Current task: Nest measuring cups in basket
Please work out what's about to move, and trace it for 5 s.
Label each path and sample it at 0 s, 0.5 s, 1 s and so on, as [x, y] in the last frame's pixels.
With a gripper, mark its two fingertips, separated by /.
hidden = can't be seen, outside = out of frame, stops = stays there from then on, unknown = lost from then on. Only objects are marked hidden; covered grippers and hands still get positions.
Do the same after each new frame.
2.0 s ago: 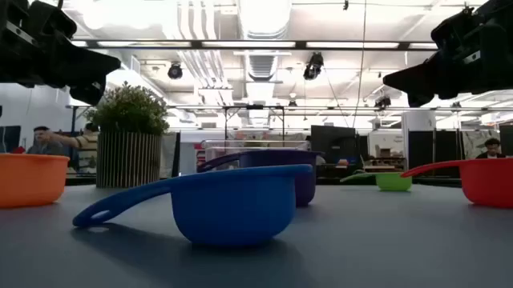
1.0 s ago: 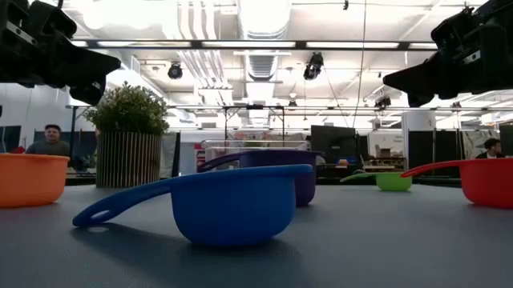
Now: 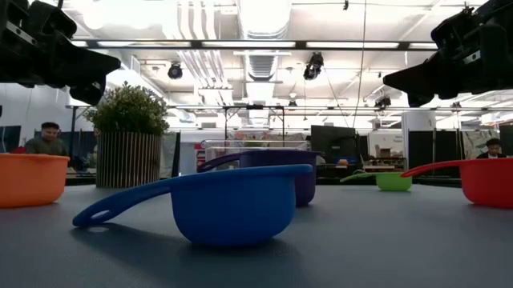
robot's left gripper: [118, 66]/[118, 66] [118, 66]/[118, 66] [118, 66]/[118, 66] [118, 66]/[118, 66] [118, 66]/[118, 66] [119, 30]/[119, 30] [132, 56]/[132, 56] [156, 69]/[156, 69] [147, 92]/[143, 83] [89, 134]/[80, 120] [58, 150]/[46, 140]

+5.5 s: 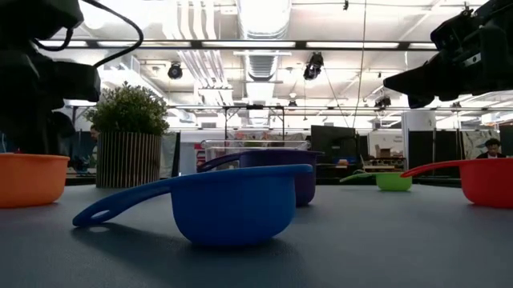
orange measuring cup: [24, 180] [30, 173] [155, 38] [235, 58] [258, 103] [276, 139] [275, 142] [274, 146] [273, 155] [271, 165] [270, 169]
robot's left gripper: [53, 173]/[42, 165] [49, 168]/[48, 167] [162, 34]/[162, 34] [240, 54]/[240, 54] [280, 108]/[280, 108] [278, 119]/[279, 116] [280, 92]/[282, 84] [316, 70]/[317, 69] [302, 95]/[302, 95] [313, 137]/[313, 137] [262, 38]/[262, 38]
robot's right gripper: [384, 83]/[384, 83] [385, 84]/[385, 84] [385, 84]/[385, 84] [385, 84]/[385, 84] [385, 84]/[385, 84] [385, 85]/[385, 85] [385, 85]/[385, 85] [385, 89]/[385, 89] [386, 92]/[386, 92] stops

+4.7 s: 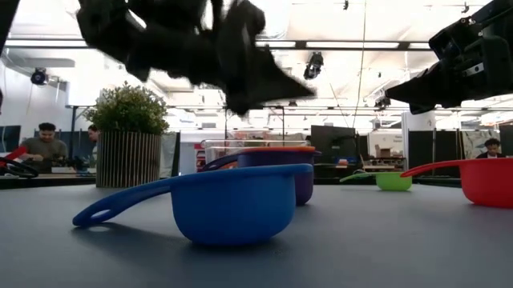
robot's left gripper: [314, 88]/[314, 88] [224, 30]/[224, 30] [199, 25]/[199, 25] outside [186, 1]/[186, 1] outside outside outside outside outside outside
robot's right gripper: [386, 94]/[386, 94] [386, 94]/[386, 94] [386, 94]/[386, 94] [385, 85]/[385, 85] [377, 51]/[377, 51] [373, 23]/[373, 24] [405, 56]/[405, 56] [387, 77]/[387, 78] [407, 100]/[401, 104] [418, 113]/[414, 119] [463, 144]/[461, 152]

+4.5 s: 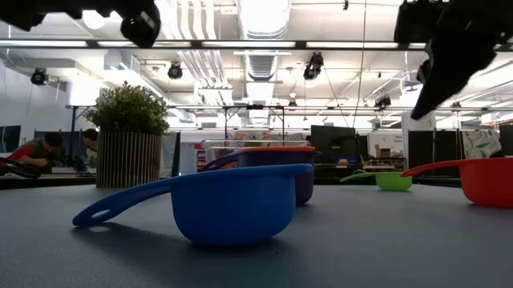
red measuring cup: [487, 180] [487, 180] [487, 180] [487, 180] [427, 128] [333, 67] [284, 80] [266, 132] [275, 135] [275, 141] [275, 141]
robot's left gripper: outside outside [159, 11]/[159, 11] [156, 28]/[156, 28] [152, 48]/[152, 48] [159, 39]/[159, 39] [143, 38]/[143, 38] [133, 45]/[133, 45] [133, 51]/[133, 51] stops
robot's right gripper: [418, 113]/[414, 119] [463, 144]/[461, 152] [492, 158]/[484, 163] [494, 191]/[487, 190] [445, 134]/[445, 134] [311, 15]/[311, 15] [259, 91]/[259, 91] [252, 121]/[252, 121] [262, 127]/[262, 127] [263, 127]/[267, 130] [260, 93]/[268, 99]

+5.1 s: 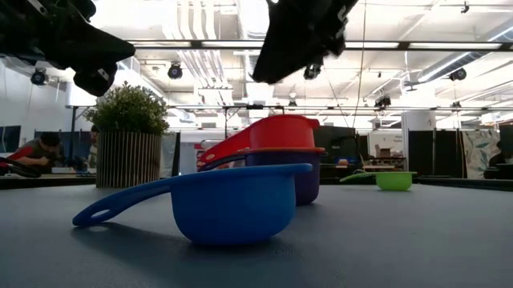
red measuring cup: [275, 141] [275, 141] [275, 141] [275, 151] [276, 162] stops
robot's left gripper: [133, 50]/[133, 50] [133, 50]/[133, 50] [133, 51]/[133, 51] [134, 55]/[134, 55] [135, 54]/[135, 54] [60, 81]/[60, 81] outside outside outside outside outside
robot's right gripper: [258, 80]/[267, 83] [276, 71]/[279, 73] [301, 75]/[301, 75] [295, 114]/[295, 114] [295, 69]/[295, 69] [296, 53]/[296, 53] [298, 47]/[298, 47] [298, 46]/[298, 46] [298, 47]/[298, 47] [298, 48]/[298, 48] [299, 35]/[299, 35]

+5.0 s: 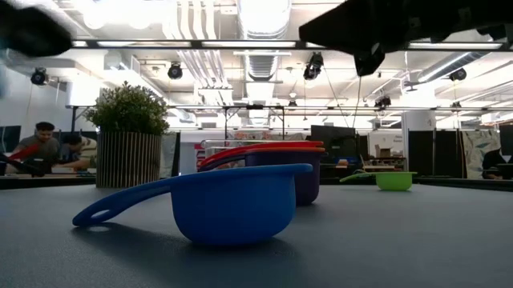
teal measuring cup: [1, 80] [119, 72] [226, 76] [269, 116] [276, 133] [277, 138] [277, 140] [277, 148] [277, 158] stops
robot's left gripper: outside [169, 48]/[169, 48] [240, 88]/[240, 88] [278, 111]/[278, 111] [272, 129]/[271, 127] [265, 108]/[262, 102] outside [175, 5]/outside [169, 28]/[162, 16] [169, 28]/[161, 16] [167, 38]/[161, 25]
robot's right gripper: [299, 35]/[299, 35] outside [328, 8]/[328, 8] [330, 10]/[330, 10] [331, 13]/[331, 13] [331, 13]/[331, 13] [327, 57]/[327, 57] [284, 105]/[284, 105] [284, 101]/[284, 101] [347, 110]/[348, 111] [360, 110]/[362, 111]

